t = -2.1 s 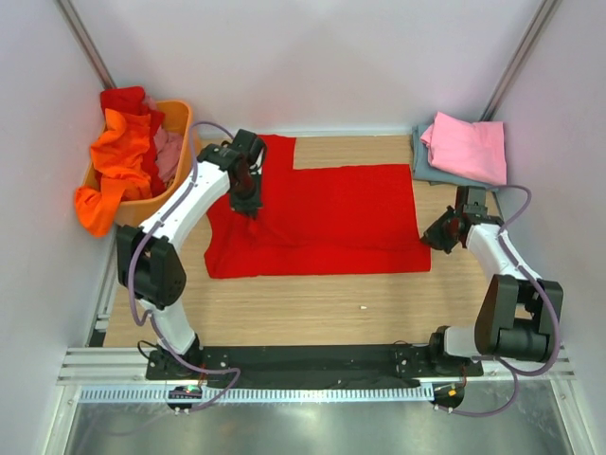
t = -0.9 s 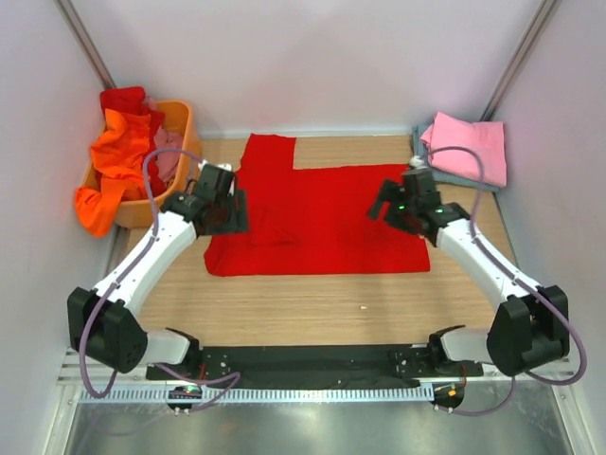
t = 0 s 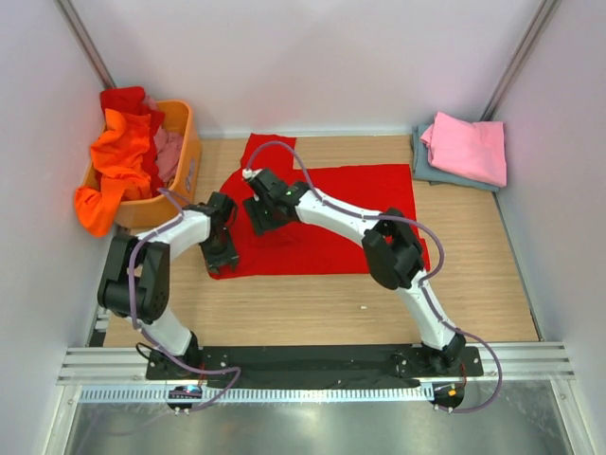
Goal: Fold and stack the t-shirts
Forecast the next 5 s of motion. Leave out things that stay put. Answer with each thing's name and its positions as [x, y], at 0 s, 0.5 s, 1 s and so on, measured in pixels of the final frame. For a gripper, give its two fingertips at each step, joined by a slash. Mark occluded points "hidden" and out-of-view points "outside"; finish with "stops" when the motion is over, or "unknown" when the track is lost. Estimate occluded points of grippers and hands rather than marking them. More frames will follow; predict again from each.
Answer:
red t-shirt: [314, 216] [314, 216] [314, 216] [314, 216] [314, 216] [314, 216] [314, 216] [314, 218] [316, 257] [319, 267] [320, 268]
robot's left gripper: [221, 274]/[232, 270] [221, 274]/[231, 269] [221, 274]/[231, 269] [221, 274]/[230, 270] [222, 274]/[230, 270] [220, 274]/[230, 269] [230, 241]/[245, 233] [257, 245]/[269, 240] [264, 290]/[277, 288] [243, 208]/[269, 202] [241, 181]/[259, 176]
robot's right gripper: [257, 232]/[273, 225] [252, 242]/[266, 235] [250, 243]/[259, 239] [260, 237]/[261, 237] [279, 207]/[280, 206] [280, 196]/[302, 186] [338, 213]/[362, 213] [341, 246]/[361, 249] [356, 277]/[376, 285] [356, 247]/[382, 254] [361, 255]/[388, 260]

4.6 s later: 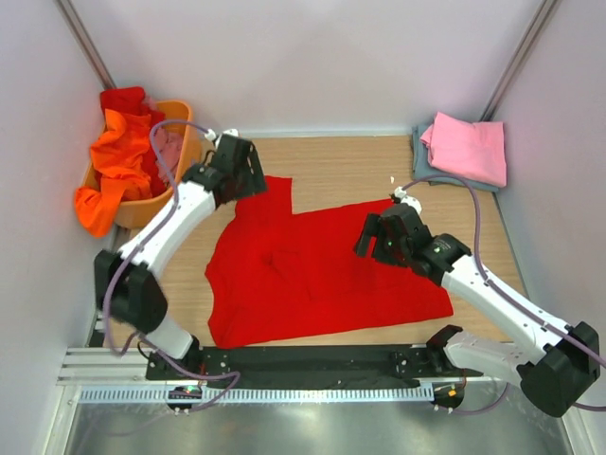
red t-shirt: [320, 268] [320, 268] [320, 269] [321, 270] [322, 272] [322, 272] [322, 272] [322, 272] [324, 273] [325, 281] [327, 288]
robot's left gripper: [239, 195]/[263, 188] [240, 180]/[258, 175] [247, 180]/[256, 177] [254, 182]/[254, 181] [248, 192]/[248, 192] [252, 209]/[252, 209] [253, 209]/[254, 209] [250, 204]/[250, 204] [250, 204]/[250, 204] [236, 233]/[236, 233] [226, 251]/[226, 251]
robot's right gripper: [356, 248]/[382, 254] [362, 255]/[389, 260] [361, 260]/[388, 265] [366, 248]/[395, 254] [375, 190]/[401, 199] [400, 194]/[422, 203] [404, 196]/[416, 201] [409, 199]/[409, 199] [417, 187]/[417, 187] [421, 209]/[421, 209] [435, 225]/[435, 225]

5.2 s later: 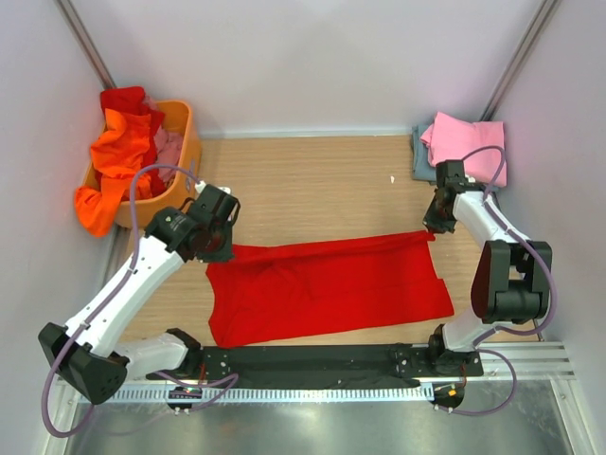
red t-shirt: [328, 289] [329, 289] [329, 289] [329, 288] [317, 263] [286, 253] [270, 261] [270, 260] [275, 253] [303, 224] [303, 224]
robot's left gripper: [226, 258]/[226, 258] [220, 276]/[226, 275] [209, 284]/[231, 281] [236, 290]/[252, 286] [257, 244]/[271, 243] [285, 180]/[312, 178] [249, 162]/[284, 161] [220, 258]/[254, 254] [220, 269]/[253, 262] [211, 270]/[244, 265] [211, 269]/[241, 268]
robot's right gripper: [433, 231]/[433, 231] [435, 243]/[435, 243] [430, 227]/[459, 244] [383, 238]/[408, 249] [360, 246]/[384, 258] [268, 289]/[297, 295] [335, 216]/[362, 226] [325, 189]/[341, 196] [332, 178]/[332, 178] [344, 160]/[363, 165] [325, 149]/[338, 154]

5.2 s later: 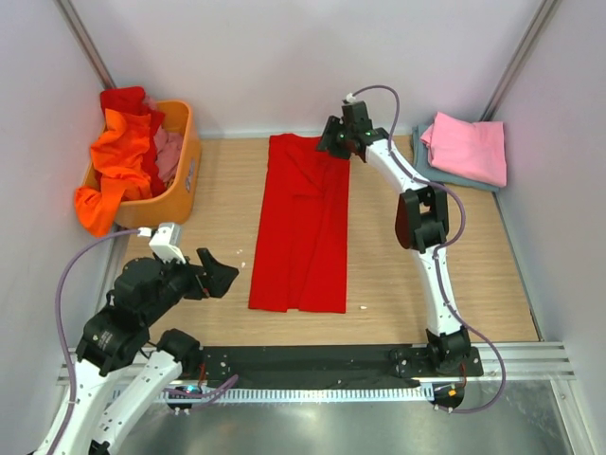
robot's left gripper: [208, 268]/[238, 268] [206, 264]/[236, 262] [205, 264]/[235, 262] [205, 263]/[235, 261] [205, 264]/[235, 260] [204, 263]/[234, 259] [204, 263]/[235, 258] [225, 278]/[255, 266] [236, 302]/[254, 292] [251, 290]/[264, 283] [262, 292]/[262, 291]
robot's right gripper: [317, 149]/[329, 153] [318, 158]/[331, 162] [319, 164]/[329, 168] [318, 164]/[318, 164] [289, 170]/[289, 171] [278, 161]/[279, 161] [274, 178]/[295, 181] [342, 203]/[367, 209] [355, 293]/[370, 299] [338, 304]/[349, 308] [340, 307]/[341, 307]

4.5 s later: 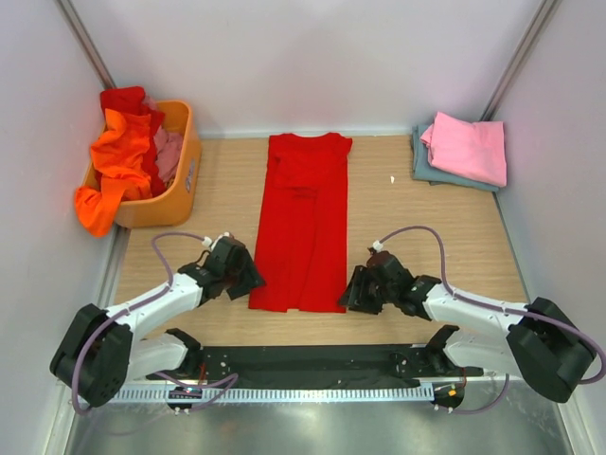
red t-shirt: [303, 224] [303, 233] [302, 242] [301, 225] [301, 208] stops
robot's left gripper: [250, 290]/[264, 283] [262, 291]/[262, 291] [269, 313]/[270, 313] [274, 274]/[274, 273] [267, 235]/[267, 235] [266, 219]/[271, 217] [240, 197]/[257, 188] [251, 239]/[266, 233] [259, 235]/[270, 231] [266, 232]/[267, 231] [269, 212]/[270, 212]
robot's right gripper: [338, 303]/[349, 307] [340, 307]/[341, 307] [354, 312]/[354, 312] [342, 270]/[342, 270] [342, 219]/[342, 219] [341, 199]/[341, 199] [346, 168]/[364, 174] [336, 242]/[354, 245] [345, 248]/[362, 251] [357, 268]/[374, 270] [360, 275]/[377, 277]

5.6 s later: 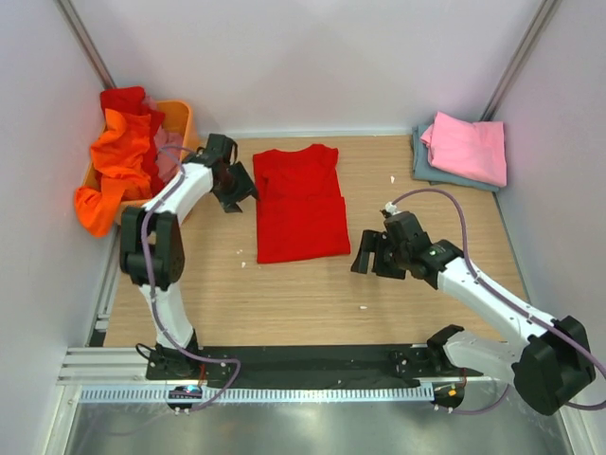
red t-shirt: [300, 205] [300, 205] [300, 205] [300, 206] [311, 227] [315, 244] [314, 245] [310, 233] stops
robot's left gripper: [243, 210]/[258, 199] [240, 257]/[257, 247] [248, 259]/[265, 250] [259, 257]/[262, 256] [275, 277]/[275, 277] [260, 292]/[260, 292] [261, 253]/[261, 253] [263, 198]/[268, 196] [256, 192]/[279, 179] [225, 220]/[252, 213] [206, 227]/[236, 222]
robot's right gripper: [353, 268]/[376, 272] [338, 255]/[357, 261] [339, 249]/[343, 252] [340, 253]/[341, 253] [357, 271]/[358, 272] [371, 295]/[372, 296] [370, 256]/[371, 257] [355, 201]/[373, 208] [363, 189]/[390, 202] [354, 245]/[376, 260] [334, 238]/[345, 246]

